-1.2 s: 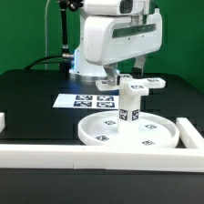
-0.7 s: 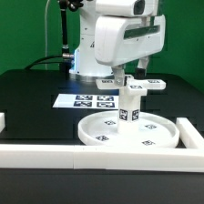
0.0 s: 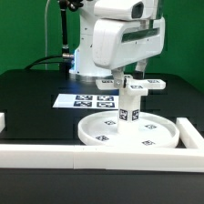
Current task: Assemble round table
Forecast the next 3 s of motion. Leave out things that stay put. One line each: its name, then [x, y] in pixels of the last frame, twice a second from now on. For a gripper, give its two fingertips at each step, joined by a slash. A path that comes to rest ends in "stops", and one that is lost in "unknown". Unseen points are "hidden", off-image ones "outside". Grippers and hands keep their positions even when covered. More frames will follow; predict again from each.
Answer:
gripper: [121, 87]/[137, 80] [122, 86]/[134, 81] [118, 84]/[139, 82] [118, 83]/[141, 83] [123, 83]/[144, 85] [125, 82]/[142, 85] [125, 81]/[143, 86]

